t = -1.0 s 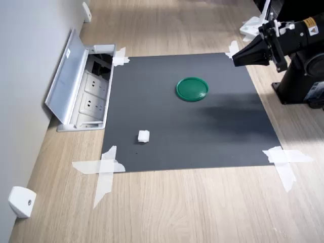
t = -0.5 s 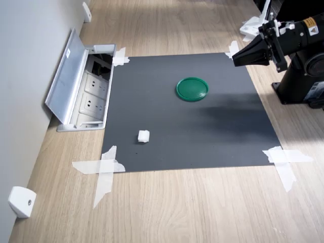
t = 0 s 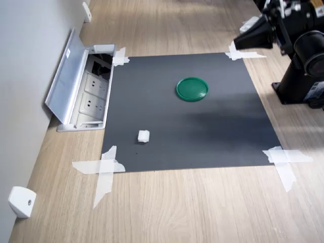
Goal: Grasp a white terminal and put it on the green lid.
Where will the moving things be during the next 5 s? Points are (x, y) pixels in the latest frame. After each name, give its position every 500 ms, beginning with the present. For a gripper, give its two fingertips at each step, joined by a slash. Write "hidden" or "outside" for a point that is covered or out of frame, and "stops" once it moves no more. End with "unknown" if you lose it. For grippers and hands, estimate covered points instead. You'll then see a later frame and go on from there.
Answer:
white terminal block: (144, 136) (144, 136) (144, 136) (144, 136) (144, 136) (144, 136) (144, 136) (144, 136) (144, 136) (144, 136) (152, 122)
black robot gripper: (236, 48)/(234, 42) (208, 15)/(205, 9) (160, 26)/(157, 24) (142, 73)/(144, 74) (138, 92)/(150, 94) (135, 109)/(154, 111) (132, 125)/(157, 126) (129, 137)/(159, 138) (127, 139)/(156, 140) (131, 139)/(154, 141) (145, 125)/(159, 127)

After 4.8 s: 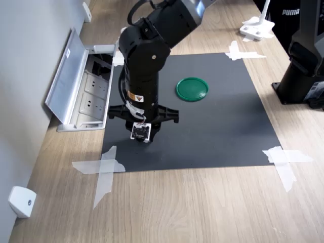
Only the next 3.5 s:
white terminal block: (144, 136) (164, 100) (184, 79) (195, 80) (194, 84) (195, 84) stops
black robot gripper: (137, 140)/(151, 141) (157, 104)/(170, 106) (177, 82)/(189, 85) (189, 83)/(200, 86) (188, 86)/(199, 89) outside outside outside

